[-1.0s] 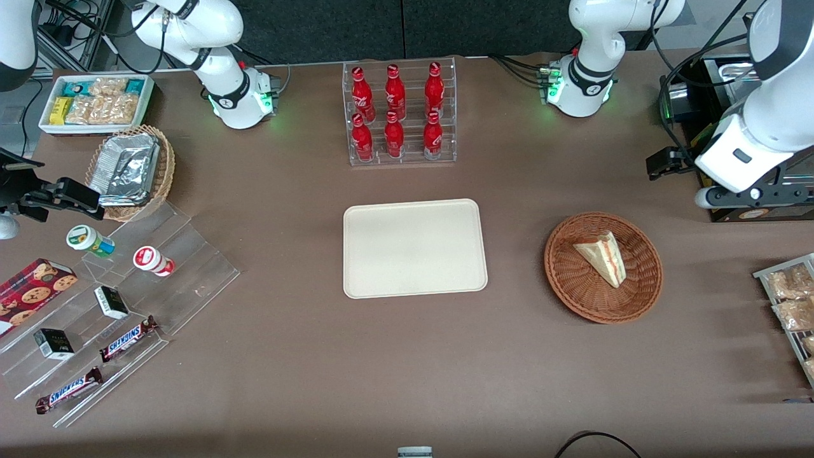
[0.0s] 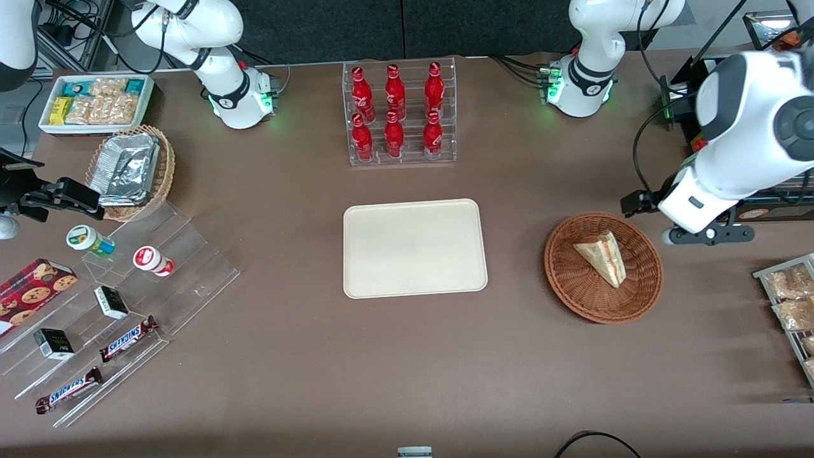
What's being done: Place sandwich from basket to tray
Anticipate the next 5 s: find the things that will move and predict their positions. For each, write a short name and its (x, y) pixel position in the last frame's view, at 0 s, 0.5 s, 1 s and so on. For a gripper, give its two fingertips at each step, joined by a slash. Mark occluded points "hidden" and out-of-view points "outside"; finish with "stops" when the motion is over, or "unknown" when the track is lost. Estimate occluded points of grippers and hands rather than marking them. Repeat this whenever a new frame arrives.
triangular sandwich: (603, 257) (603, 257) (603, 257) (603, 257) (603, 257) (603, 257) (604, 258) (553, 255) (497, 251) (441, 247) (430, 245)
gripper: (628, 214)/(673, 212) (608, 242)/(645, 230) (609, 251)/(638, 232) (607, 258)/(632, 237) (599, 258)/(621, 236) (598, 252)/(608, 242) (601, 250)/(606, 246) (567, 250)/(572, 247) (487, 239)/(493, 238) (433, 236)/(438, 235) (428, 233)/(433, 233)

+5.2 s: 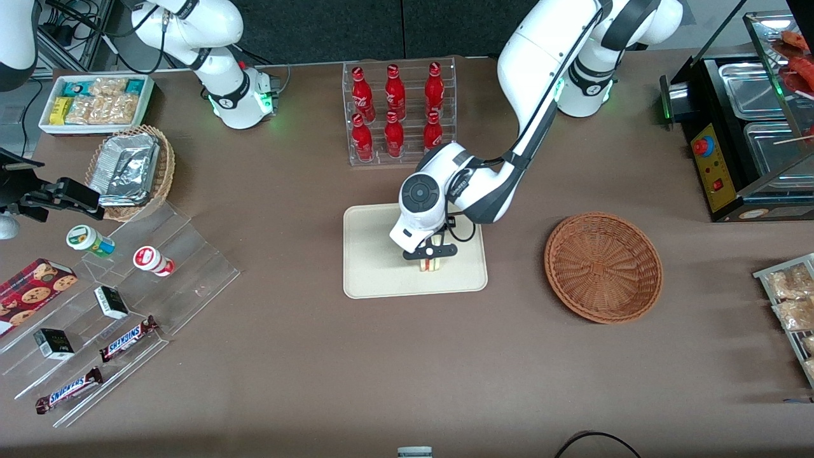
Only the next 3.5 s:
gripper: (427, 233)/(433, 232) (414, 235)/(442, 232) (412, 241)/(446, 238) (426, 241)/(462, 241) (486, 262)/(526, 259) (553, 260)/(596, 261) (590, 228)/(636, 228) (625, 194)/(674, 195)

